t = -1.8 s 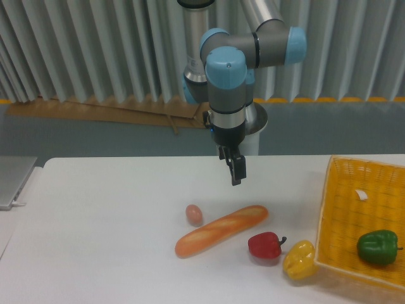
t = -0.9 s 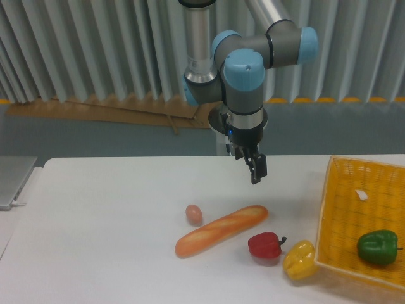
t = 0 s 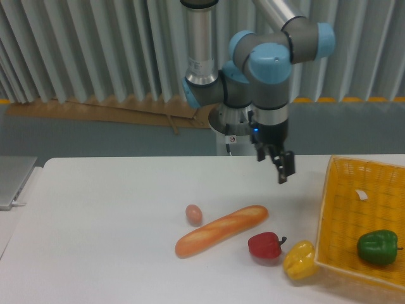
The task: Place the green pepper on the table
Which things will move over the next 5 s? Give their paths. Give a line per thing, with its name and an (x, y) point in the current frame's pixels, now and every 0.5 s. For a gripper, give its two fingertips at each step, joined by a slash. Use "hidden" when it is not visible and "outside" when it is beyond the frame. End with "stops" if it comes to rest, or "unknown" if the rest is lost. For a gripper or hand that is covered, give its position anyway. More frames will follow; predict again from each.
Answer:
gripper: (277, 182)/(258, 162) (325, 186)/(309, 164) (351, 196)/(336, 173) (371, 214)/(354, 190) (363, 234)/(348, 208) (384, 230)/(366, 205) (397, 243)/(377, 218) (390, 253)/(371, 227) (379, 257)/(362, 230) (381, 255)/(363, 228) (379, 253)/(364, 233)

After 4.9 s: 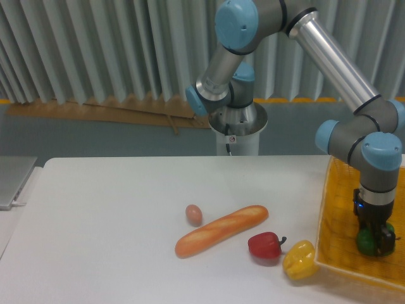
green bell pepper: (376, 239) (376, 239) (374, 238) (365, 229) (350, 213) (329, 194) (296, 186) (265, 191) (256, 206) (240, 222) (226, 236)
gripper: (380, 254)/(364, 230) (379, 252)/(365, 234) (378, 252)/(365, 234) (366, 244)/(353, 227) (352, 226)/(339, 209) (336, 206)/(323, 189) (300, 194)/(287, 177) (264, 200)/(251, 184) (258, 219)/(244, 204) (253, 233)/(238, 220) (228, 246)/(211, 234)

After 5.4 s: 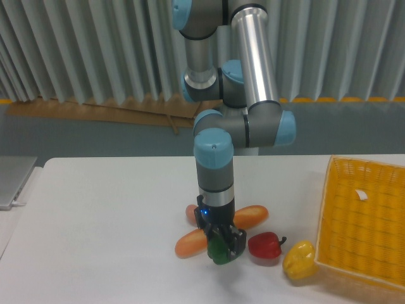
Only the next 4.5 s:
green bell pepper: (225, 246) (228, 257) (234, 259) (238, 258) (242, 259) (240, 261) (237, 261) stops
gripper: (230, 257)/(214, 245) (234, 271)/(217, 260) (239, 271)/(222, 259) (241, 270)/(223, 259) (249, 271)/(231, 260) (244, 273)/(227, 261) (245, 272)/(220, 255) (244, 262)/(219, 247) (244, 232)/(225, 212) (234, 197)/(221, 174)

